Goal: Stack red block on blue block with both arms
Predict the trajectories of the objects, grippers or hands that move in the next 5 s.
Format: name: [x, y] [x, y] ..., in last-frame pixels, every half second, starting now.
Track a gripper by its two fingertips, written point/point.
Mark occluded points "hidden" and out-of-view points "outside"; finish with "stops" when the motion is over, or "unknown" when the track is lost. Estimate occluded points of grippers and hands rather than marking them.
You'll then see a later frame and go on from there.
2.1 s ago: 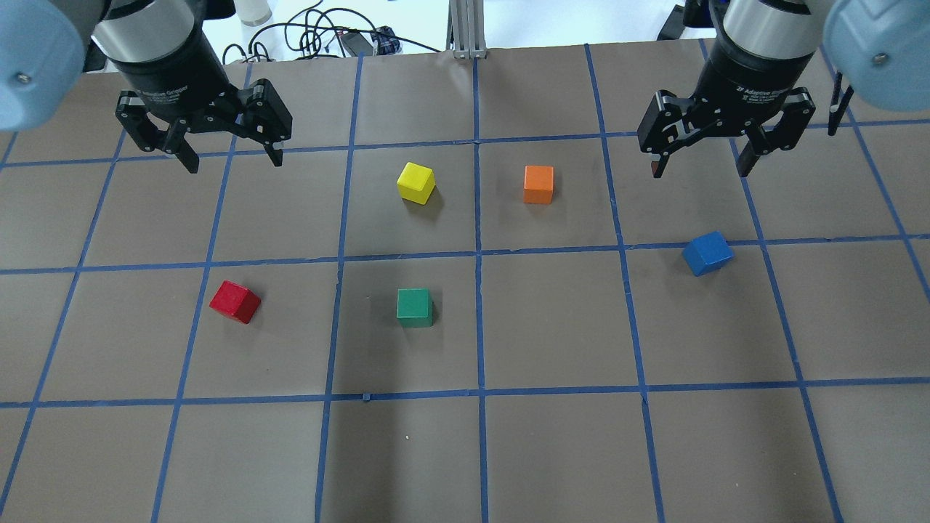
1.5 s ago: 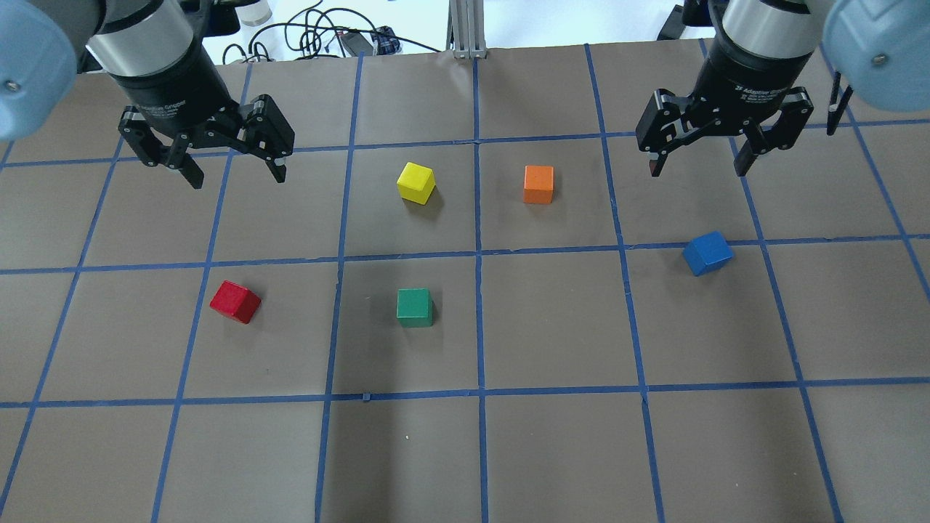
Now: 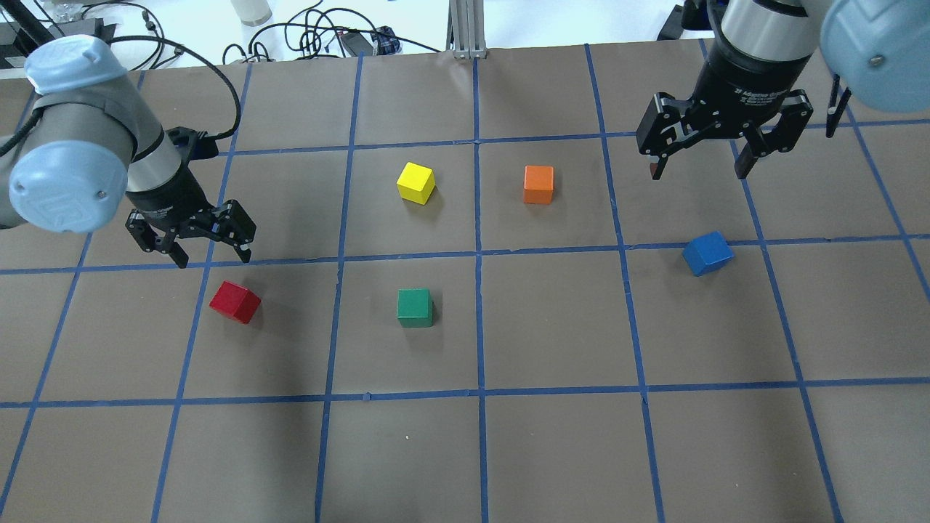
red block: [235, 302] [235, 302] [235, 302] [235, 292] [263, 254] [351, 207] [425, 219] [467, 233] [476, 231] stops
robot's left gripper: [189, 262]/[247, 257] [198, 285]/[249, 289] [206, 292]/[252, 305] [216, 295]/[248, 304] [235, 249]/[265, 254] [335, 204]/[366, 203] [425, 221]/[455, 219] [453, 232]/[482, 231] [457, 220]/[495, 219] [418, 191]/[472, 187] [303, 157]/[364, 154]

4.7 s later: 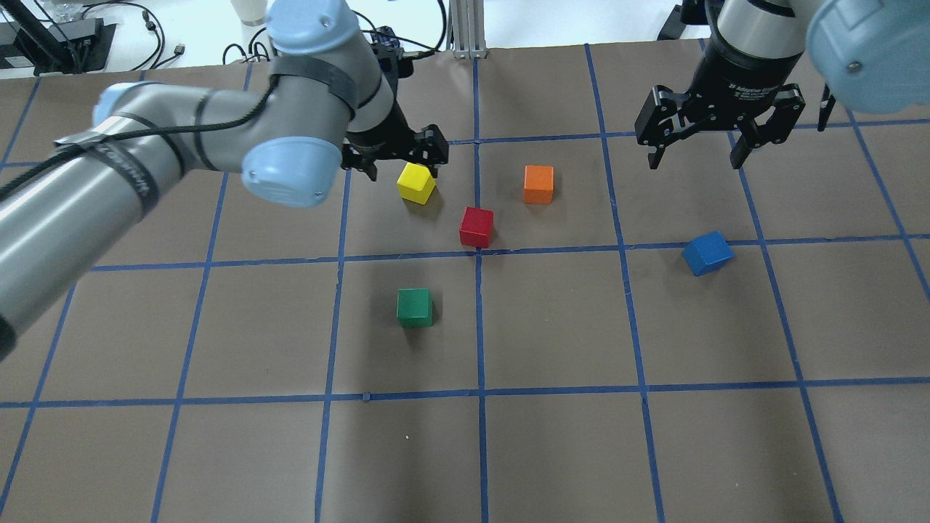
red block: [477, 228] [477, 228] [477, 228] [477, 228] [477, 228] [477, 228] [500, 214] [549, 184] [635, 174] [719, 191] [732, 219]
robot's left gripper: [379, 176]/[435, 173] [268, 148]/[334, 144] [215, 153]/[290, 149] [217, 161]/[292, 157] stops
robot's right gripper: [655, 163]/[730, 163] [647, 150]/[719, 151] [565, 143]/[627, 145] [494, 168]/[549, 172] [461, 196]/[512, 202] [452, 213]/[500, 220] [464, 224]/[493, 229] [505, 187]/[535, 194] [623, 164]/[658, 166] [704, 189]/[737, 185] [717, 223]/[746, 215]

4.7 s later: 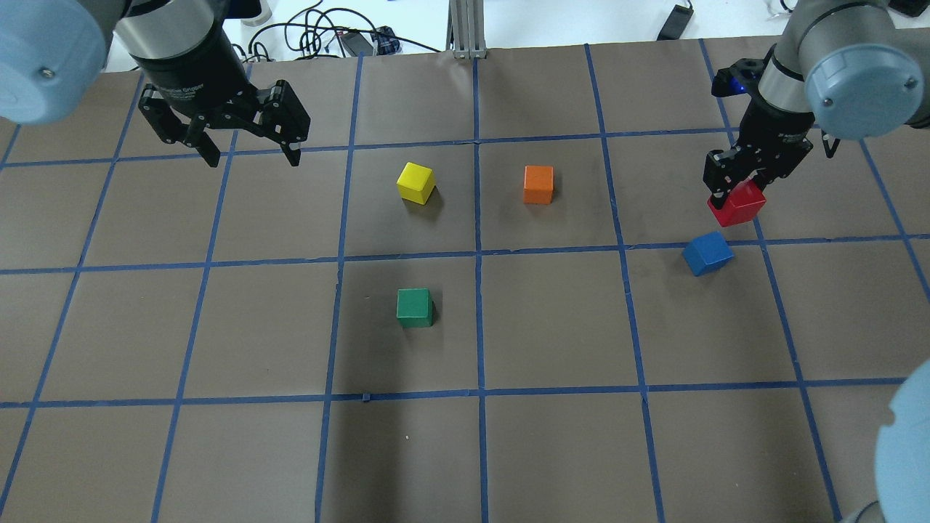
red block: [737, 202] [729, 230] [727, 236] [726, 239] stops
robot's right gripper: [716, 202]/[748, 196] [712, 232]/[741, 223] [706, 239]/[734, 230] [706, 241]/[735, 232] [705, 242]/[734, 233] [702, 242]/[736, 231] [703, 234]/[753, 218] [724, 202]/[783, 191] [676, 174]/[749, 171] [647, 175]/[721, 174] [649, 174]/[723, 175]

